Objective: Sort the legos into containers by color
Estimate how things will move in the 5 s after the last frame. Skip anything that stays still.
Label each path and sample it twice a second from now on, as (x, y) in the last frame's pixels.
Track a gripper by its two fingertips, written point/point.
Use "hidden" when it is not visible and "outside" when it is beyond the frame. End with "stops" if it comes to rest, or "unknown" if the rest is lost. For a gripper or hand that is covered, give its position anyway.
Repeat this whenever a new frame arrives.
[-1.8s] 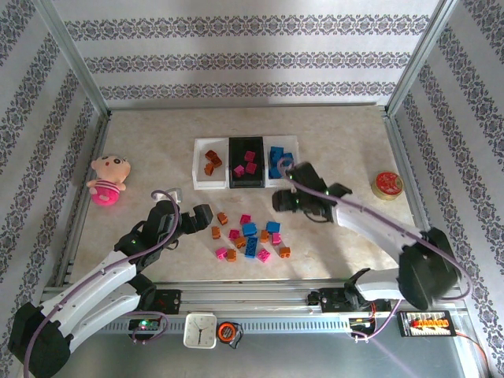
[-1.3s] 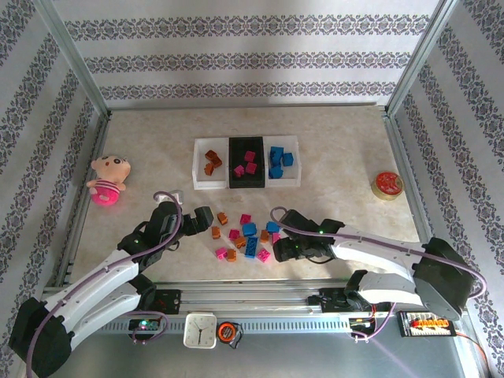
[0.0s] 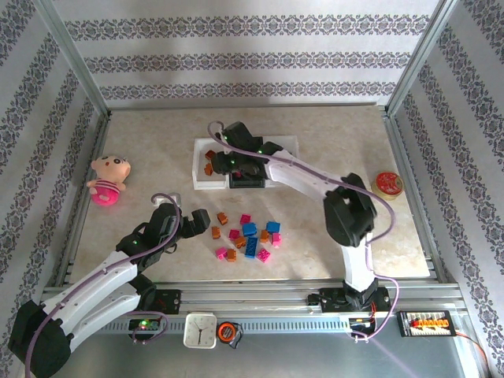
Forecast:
orange lego brick: (216, 232) hidden hidden hidden hidden hidden (220, 176) (220, 176) (220, 176) hidden hidden
robot's left gripper: (180, 221)/(205, 215) (185, 224)/(210, 219) (205, 231)/(221, 230) (213, 232)/(222, 232) (213, 202)/(217, 202) (212, 158)/(219, 156) (208, 163)/(226, 160) (210, 207)/(227, 205) (219, 215)/(227, 215) (217, 189)/(223, 188) (210, 155)/(220, 153)
robot's right gripper: (216, 164)/(223, 163) (199, 157)/(213, 154) (221, 164)/(236, 161) (253, 179)/(269, 178) (278, 194)/(294, 194) (284, 197)/(301, 197) (285, 198)/(302, 199) (283, 200)/(300, 201) (284, 199)/(301, 200) (286, 199)/(303, 200) (288, 204)/(305, 206)

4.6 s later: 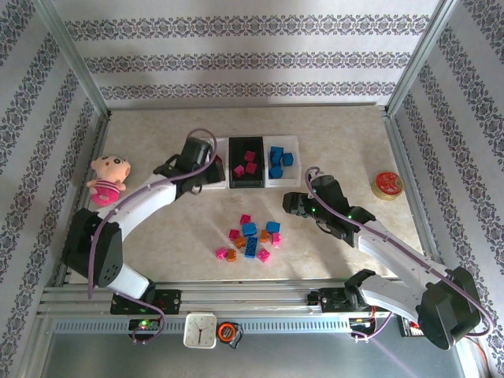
square blue lego brick: (273, 227) (273, 227) (273, 227) (273, 227) hidden (296, 188) (277, 165) (276, 170) stops
robot's left gripper: (214, 173)/(220, 172) (208, 154)/(221, 152) (203, 165)/(228, 160) (195, 200)/(218, 195) (192, 204)/(215, 199) (191, 210)/(214, 204) (193, 211)/(215, 206) (201, 221)/(221, 219) (210, 252)/(228, 256) (202, 259)/(218, 263) (214, 245)/(228, 250)
robot's right gripper: (286, 199)/(303, 200) (288, 207)/(305, 208) (276, 225)/(293, 225) (266, 220)/(284, 222) (276, 219)/(285, 220) (294, 177)/(303, 179) (277, 160)/(285, 162) (274, 158)/(290, 160) (281, 173)/(298, 175) (283, 174)/(300, 177) (289, 172)/(306, 176)

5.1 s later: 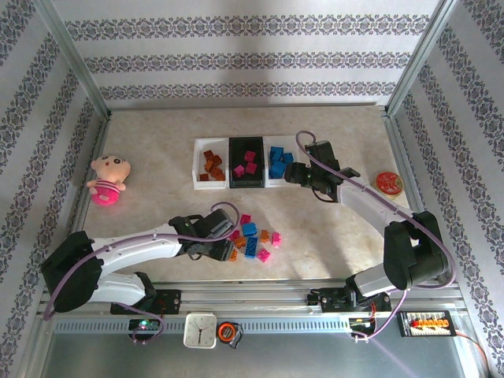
pink lego brick: (276, 239) (276, 239) (276, 239) (276, 239) (276, 239) (276, 239) hidden hidden hidden (237, 155) (237, 155)
robot's left gripper: (213, 245)/(227, 251) (220, 242)/(232, 248) (224, 238)/(229, 241) (239, 171)/(244, 172) (242, 154)/(257, 156) (221, 165)/(247, 166) (201, 196)/(226, 195) (193, 209)/(217, 207) (190, 215)/(214, 212) stops
robot's right gripper: (289, 173)/(305, 176) (289, 172)/(305, 176) (290, 173)/(306, 176) (294, 183)/(311, 187) (289, 199)/(306, 201) (273, 227)/(289, 225) (273, 240)/(282, 239) (272, 209)/(276, 209) (244, 159)/(248, 159) (234, 153)/(250, 151) (256, 203)/(274, 198)

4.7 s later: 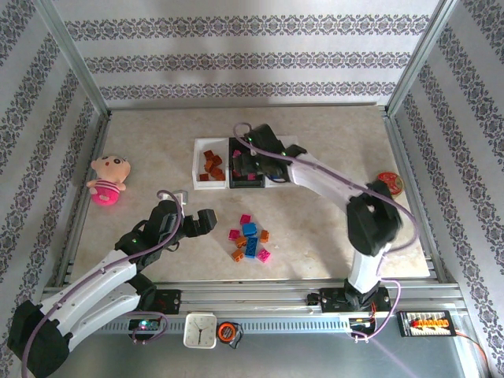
orange lego brick: (264, 235) (264, 235) (264, 235) hidden hidden hidden hidden (207, 160) (207, 160) (207, 160) hidden
robot's left gripper: (189, 218)/(213, 215) (188, 218)/(212, 215) (187, 220)/(211, 217) (186, 222)/(211, 218) (184, 222)/(209, 218) (183, 224)/(207, 219) (190, 225)/(211, 223) (230, 215)/(249, 220) (237, 215)/(252, 219) (241, 216)/(250, 219) (240, 169)/(249, 170)
robot's right gripper: (240, 165)/(257, 162) (262, 223)/(279, 219) (259, 232)/(272, 229) (267, 234)/(272, 233) (227, 182)/(231, 181) (204, 158)/(213, 156) (218, 161)/(232, 159) (267, 184)/(282, 184) (284, 186)/(298, 187) (285, 185)/(300, 186) (287, 188)/(302, 190)

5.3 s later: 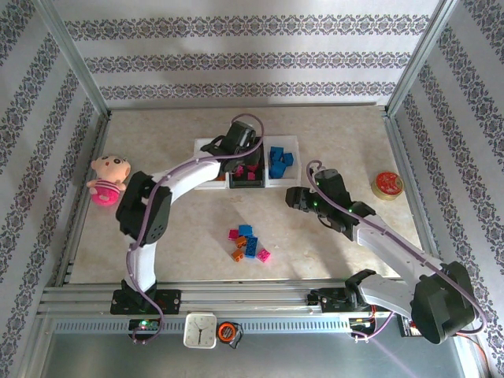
square blue lego brick: (245, 231) (245, 231) (245, 231) hidden hidden hidden hidden hidden (277, 156) stops
robot's left gripper: (244, 152)/(254, 153) (240, 153)/(261, 153) (204, 187)/(229, 186) (189, 207)/(214, 203) (188, 207)/(213, 204) (187, 209)/(212, 205) (185, 208)/(211, 205) (186, 212)/(211, 208) (189, 217)/(214, 213) (202, 228)/(222, 227) (222, 227)/(241, 230)
robot's right gripper: (289, 194)/(304, 195) (277, 214)/(292, 213) (245, 227)/(261, 223) (238, 229)/(255, 224) (252, 224)/(269, 220) (245, 226)/(262, 222) (255, 215)/(264, 213) (278, 155)/(287, 156) (276, 141)/(289, 142) (277, 144)/(294, 145) (275, 169)/(293, 169)

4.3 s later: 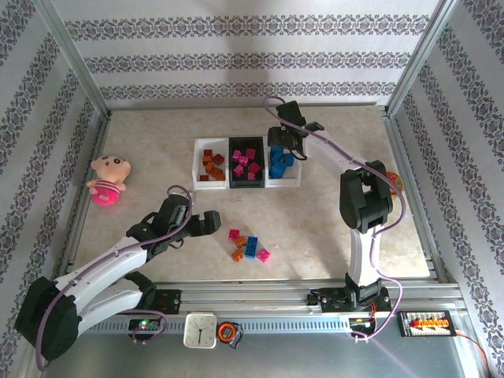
pink lego brick: (234, 235) hidden hidden hidden hidden hidden (254, 160) stops
long blue lego brick: (251, 247) (251, 247) (251, 247) (251, 247) (251, 247) (251, 247) (251, 247) (251, 247) (251, 247) (259, 227) (271, 193)
robot's left gripper: (193, 222)/(217, 219) (215, 233)/(236, 235) (227, 229)/(242, 232) (220, 233)/(229, 236) (234, 195)/(241, 197) (244, 157)/(252, 157) (238, 151)/(260, 150) (202, 186)/(227, 184) (186, 204)/(212, 201) (185, 207)/(211, 204) (184, 208)/(210, 205)
robot's right gripper: (275, 139)/(292, 140) (273, 160)/(290, 160) (278, 170)/(296, 171) (280, 172)/(297, 172) (286, 181)/(304, 182) (287, 195)/(305, 196) (270, 221)/(286, 218) (248, 247)/(264, 237) (245, 244)/(262, 239) (246, 243)/(257, 240) (246, 220)/(253, 218)

